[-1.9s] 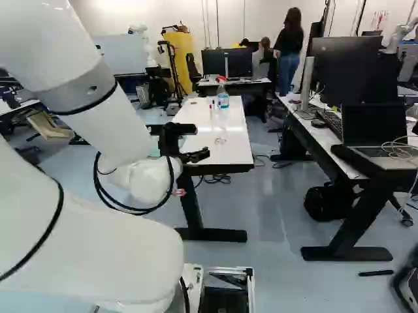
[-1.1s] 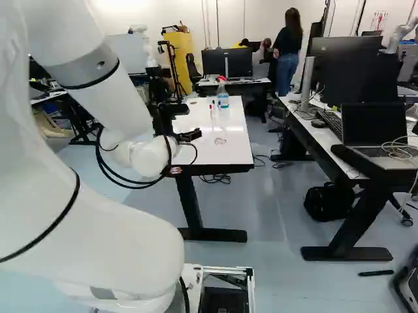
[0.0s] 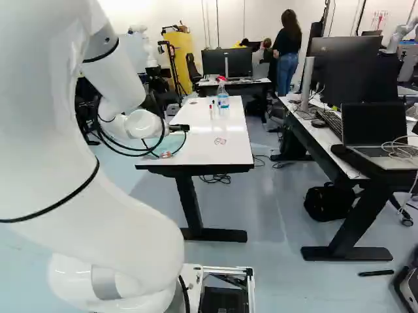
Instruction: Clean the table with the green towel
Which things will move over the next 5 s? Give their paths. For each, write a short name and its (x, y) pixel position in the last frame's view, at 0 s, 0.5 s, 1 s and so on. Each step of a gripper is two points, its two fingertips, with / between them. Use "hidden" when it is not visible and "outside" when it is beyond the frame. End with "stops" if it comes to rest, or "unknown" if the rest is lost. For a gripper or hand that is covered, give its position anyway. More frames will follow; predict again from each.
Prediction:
green towel: (165, 145) (165, 145) (165, 145) (165, 145) (165, 145) (165, 145) (165, 145) (164, 145) (164, 145) (168, 142) (176, 141)
robot's right gripper: (161, 133)/(187, 131) (159, 134)/(185, 131) (157, 138)/(182, 134) (157, 137)/(181, 134) (156, 136)/(180, 133) (158, 141)/(181, 138) (161, 142)/(179, 139) (169, 142)/(171, 141) (169, 138)/(171, 138) (173, 132)/(174, 132) (181, 129)/(183, 129)

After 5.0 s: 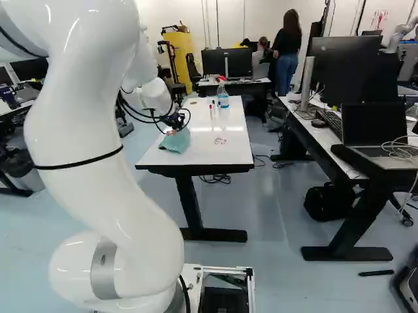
green towel: (176, 141) (185, 141) (193, 141) (202, 141) (204, 142) (204, 143) (204, 143) (204, 144) (206, 144) (214, 144) (221, 144)
robot's right gripper: (181, 129)/(183, 129) (189, 129)/(191, 129) (198, 129)/(200, 129) (207, 129)/(209, 129) (210, 130)/(212, 131) (210, 136)/(212, 136) (210, 138)/(212, 138) (210, 141)/(212, 141) (213, 141)/(215, 141) (222, 141)/(224, 141) (230, 142)/(232, 142)

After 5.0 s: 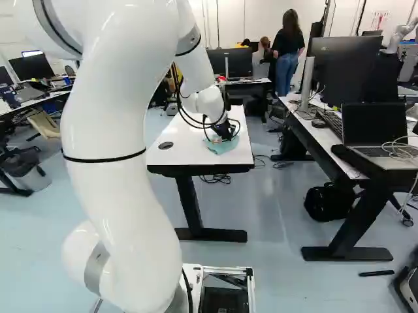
green towel: (221, 144) (221, 147) (217, 145) (215, 144) (216, 144) (218, 145) (218, 146) (212, 146) (213, 143) (218, 141) (218, 141)
robot's right gripper: (230, 142)/(232, 142) (227, 145)/(229, 146) (219, 144)/(221, 144) (220, 139)/(222, 139) (226, 137)/(227, 137) (228, 141)/(230, 141) (224, 145)/(226, 145) (216, 144)/(218, 144) (218, 139)/(220, 139) (226, 138)/(228, 138) (225, 135)/(227, 135)

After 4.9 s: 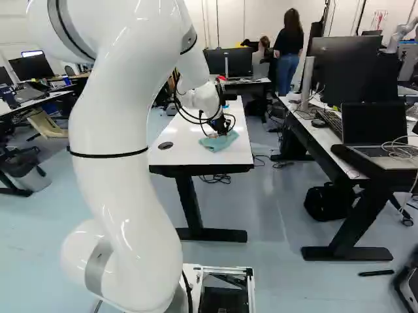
green towel: (219, 141) (217, 141) (212, 145) (207, 150) (203, 156) (201, 158) (200, 154) (194, 149) (184, 147) (175, 146) (167, 145)
robot's right gripper: (226, 136)/(227, 136) (222, 133)/(224, 133) (217, 135)/(219, 135) (212, 140)/(215, 140) (208, 146)/(211, 146) (207, 148)/(209, 148) (205, 143)/(208, 143) (197, 137)/(199, 137) (187, 136)/(189, 136) (177, 135)/(180, 135) (168, 134)/(170, 133)

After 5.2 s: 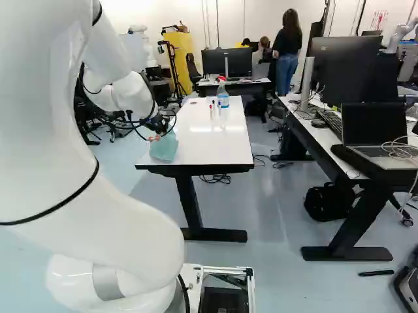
robot's right gripper: (166, 134)/(168, 133) (162, 134)/(173, 133) (152, 133)/(180, 129) (159, 126)/(187, 123) (168, 120)/(196, 119) (179, 120)/(207, 119) (189, 120)/(218, 120) (192, 121)/(220, 121) (191, 123)/(219, 124) (189, 128)/(217, 128) (187, 134)/(215, 135)

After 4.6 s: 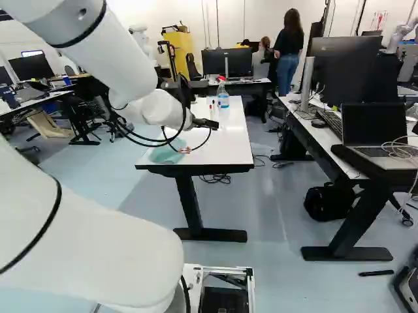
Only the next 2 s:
robot's right gripper: (189, 129)/(217, 129) (186, 136)/(214, 136) (183, 143)/(211, 143) (180, 147)/(209, 147) (179, 150)/(208, 150)

